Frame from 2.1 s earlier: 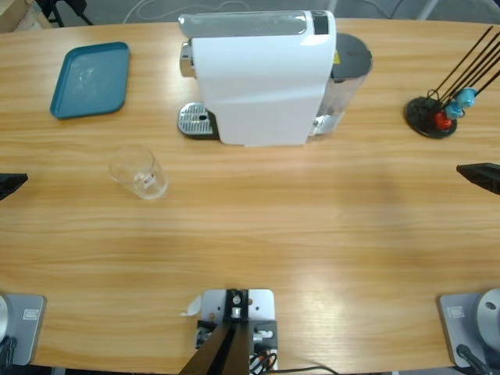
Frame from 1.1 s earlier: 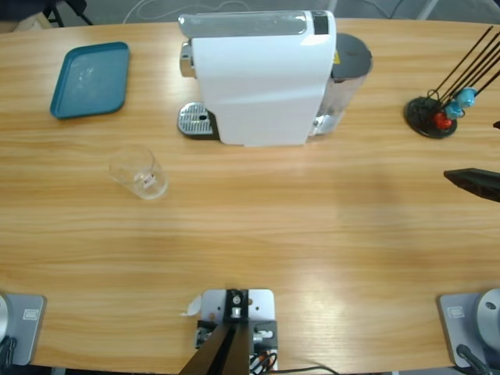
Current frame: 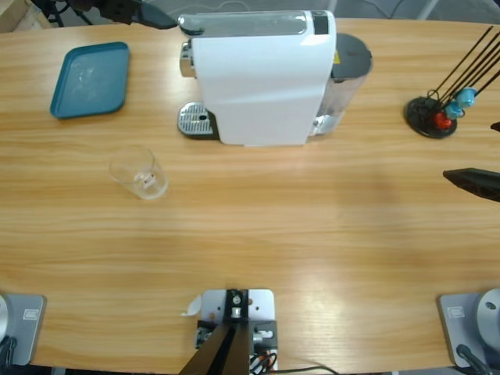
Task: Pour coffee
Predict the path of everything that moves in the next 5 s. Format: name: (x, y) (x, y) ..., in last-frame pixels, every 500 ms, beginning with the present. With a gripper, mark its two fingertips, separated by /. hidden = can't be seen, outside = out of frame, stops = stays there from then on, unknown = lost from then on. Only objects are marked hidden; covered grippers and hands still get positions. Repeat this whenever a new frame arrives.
silver coffee machine lever: (242, 24) (243, 23) (266, 16) (292, 8) (302, 5) stops
blue coffee capsule: (466, 97) (466, 97) (466, 97) (466, 97) (466, 97) (466, 97) (466, 97) (466, 97) (466, 97) (469, 96) (475, 93)
robot's left gripper: outside (166, 4)/(166, 4) outside outside (3, 74)/(36, 141) outside/(20, 191) outside/(21, 193) outside/(21, 193) outside/(22, 194) outside/(23, 196) outside/(23, 200)
robot's right gripper: (469, 173)/outside (466, 175)/outside (466, 175)/outside (483, 162)/outside outside (441, 109)/(478, 112) (449, 111)/(472, 113) (459, 108)/(478, 111) (465, 106)/(481, 108) (472, 106)/(472, 106) (476, 104)/(476, 104)

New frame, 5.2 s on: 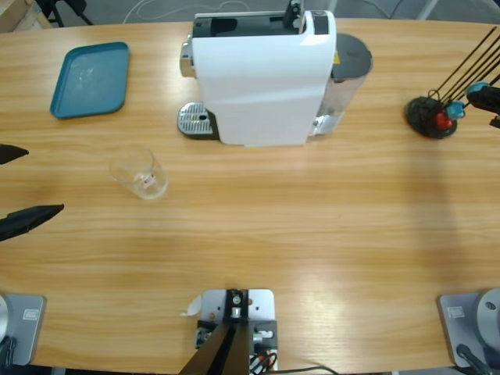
blue coffee capsule: (478, 91) (498, 58) hidden (344, 25) (220, 8) (207, 8) (221, 12) (221, 14) (218, 15) hidden hidden
robot's left gripper: outside/(25, 205) outside/(22, 206) outside/(21, 207) outside/(14, 205) outside/(10, 203) stops
robot's right gripper: (486, 99)/(486, 99) outside outside outside outside outside (236, 14)/(236, 14) (235, 6)/(235, 6) (230, 22)/(237, 0) (233, 23)/outside (248, 6)/(248, 6)

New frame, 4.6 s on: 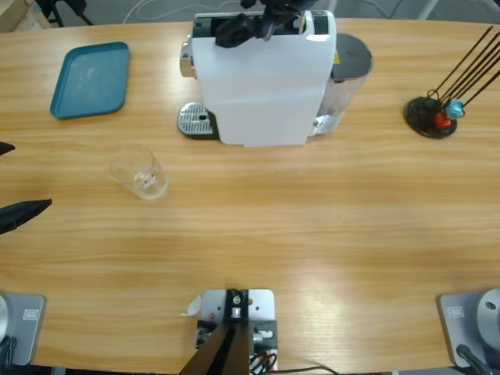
silver coffee machine lever: (302, 5) hidden (302, 5) (302, 5) (299, 4) (286, 2) (269, 2) (255, 5) (243, 11) (241, 20) (242, 25)
robot's left gripper: outside/(9, 201) outside/(8, 200) outside outside outside outside outside outside outside outside outside/(1, 171)
robot's right gripper: (235, 11)/(235, 11) (276, 27)/(276, 27) outside outside outside outside outside outside outside (223, 15)/(223, 15) (227, 26)/(231, 27)

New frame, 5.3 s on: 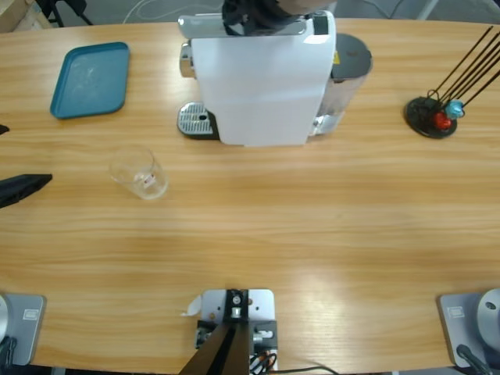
clear glass cup: (139, 173) (139, 173) (139, 173) (139, 173) (140, 172) (139, 173) (131, 159) (125, 126) (139, 108) (163, 102) (182, 101)
robot's left gripper: outside/(13, 173) outside/(30, 168) (57, 167)/(88, 207) (93, 166)/(124, 206) (111, 158)/(144, 194) (131, 170)/(132, 171) (124, 165)/(124, 165) (103, 100)/(103, 100) (132, 96)/(132, 96) (156, 92)/(156, 92) (176, 85)/(176, 85)
robot's right gripper: (208, 17)/(273, 14) (330, 44)/(391, 14) (402, 137)/(448, 92) (414, 162)/(460, 117) (424, 181)/(468, 135) (436, 189)/(479, 143) (436, 189)/(478, 142) (425, 189)/(468, 143) (423, 177)/(469, 134) (428, 161)/(479, 118) (426, 162)/(476, 119)

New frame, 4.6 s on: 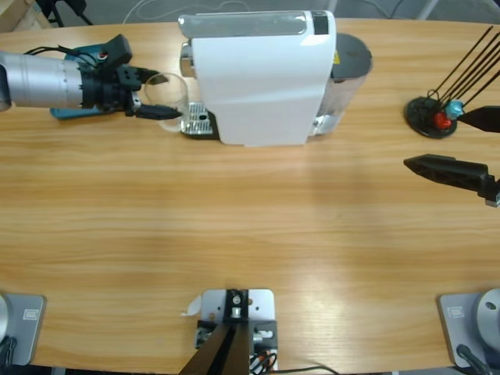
clear glass cup: (168, 102) (186, 101) stops
robot's left gripper: (160, 92)/(160, 92) (179, 90)/(179, 90) (169, 72)/(185, 110) (157, 75)/(175, 112) (88, 111)/(113, 149) (63, 97)/(90, 138) (71, 99)/(99, 137) (83, 99)/(111, 134) stops
robot's right gripper: (427, 161)/(477, 119) (424, 162)/(475, 120) (424, 163)/(474, 120) (424, 163)/(475, 120) (454, 69)/(457, 67) outside outside outside outside outside (330, 2)/(330, 2)

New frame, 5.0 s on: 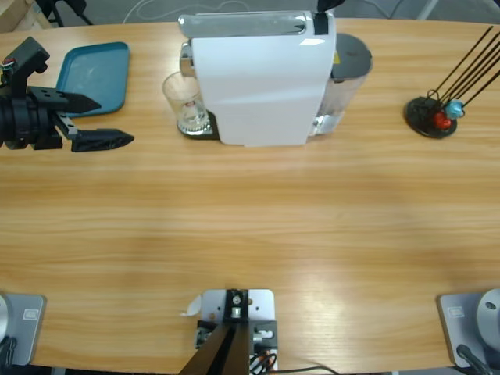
robot's left gripper: (81, 99)/(110, 131) (80, 94)/(109, 126) (74, 89)/(104, 120) (52, 80)/(83, 115) (35, 85)/(65, 123) (36, 78)/(65, 120) (34, 70)/(64, 109) (44, 81)/(73, 121) stops
robot's right gripper: (330, 2)/(330, 2) outside outside outside (487, 177)/outside (478, 176)/outside (451, 154)/(498, 119) (444, 156)/(490, 122) (434, 158)/(481, 124) (428, 163)/(473, 127) (423, 174)/(463, 137)

